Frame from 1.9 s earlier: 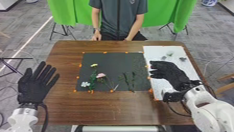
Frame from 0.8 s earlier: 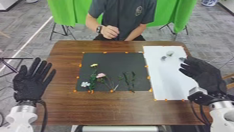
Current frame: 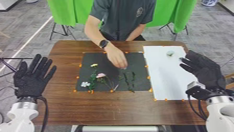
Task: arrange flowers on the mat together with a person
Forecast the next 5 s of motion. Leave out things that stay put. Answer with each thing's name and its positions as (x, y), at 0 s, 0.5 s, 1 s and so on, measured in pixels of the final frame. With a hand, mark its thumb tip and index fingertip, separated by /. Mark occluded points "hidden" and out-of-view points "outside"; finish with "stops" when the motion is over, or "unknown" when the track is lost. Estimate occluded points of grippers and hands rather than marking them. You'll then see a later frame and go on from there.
round purple flower head: (124, 67) (116, 75) stops
dark blue flower head: (182, 59) (182, 59) (182, 59) (182, 59) (182, 59) (182, 59) (182, 59) (177, 63) (160, 62) (136, 64) (134, 69)
left black-gloved robot hand: (24, 62)/(38, 55) (24, 62)/(38, 55) (22, 64)/(37, 56) (22, 65)/(37, 57) (24, 66)/(39, 58) (32, 66)/(47, 59) (36, 66)/(50, 59) (37, 66)/(51, 59) (38, 67)/(52, 60) (39, 66)/(53, 59) (37, 67)/(51, 61)
right black-gloved robot hand: (187, 71)/(180, 65) (187, 72)/(180, 66) (187, 74)/(180, 69) (187, 73)/(181, 67) (188, 59)/(188, 50) (181, 62)/(185, 49) (181, 65)/(182, 57) (177, 66)/(177, 61) (161, 64)/(161, 60) (137, 66)/(134, 61) (136, 72)/(133, 67)
human hand with wristwatch on the left: (122, 67)/(127, 66) (116, 60)/(120, 58) (102, 46)/(101, 47) (97, 40)/(93, 43) (96, 40)/(93, 43) (97, 40)/(94, 43) stops

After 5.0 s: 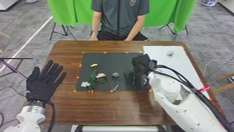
pale blue flower head: (170, 54) (170, 54) (170, 54) (170, 54) (170, 54) (170, 54) (170, 54) (164, 56) (152, 71) (143, 80) (143, 79)
left black-gloved robot hand: (37, 67)/(51, 61) (34, 67)/(49, 61) (33, 67)/(48, 60) (37, 65)/(51, 59) (33, 65)/(47, 58) (29, 65)/(43, 58) (31, 66)/(46, 59) (32, 66)/(47, 59) (30, 67)/(45, 60) stops
right black-gloved robot hand: (136, 72)/(133, 67) (134, 73)/(131, 67) (133, 74)/(130, 67) (136, 63)/(135, 56) (151, 64)/(150, 58) (165, 65)/(167, 59) (173, 71)/(175, 65) (173, 73)/(175, 67) (172, 74)/(173, 68) (170, 76)/(171, 70) (168, 77)/(168, 73)
human hand with wristwatch on the left: (98, 41)/(95, 43) (98, 41)/(95, 43) (98, 41)/(95, 43) (98, 41)/(94, 43) (98, 39)/(95, 42) (113, 37)/(112, 41) (169, 55)/(175, 52) (163, 57)/(167, 55) (152, 71)/(156, 70) (135, 61)/(139, 61) (112, 35)/(111, 38)

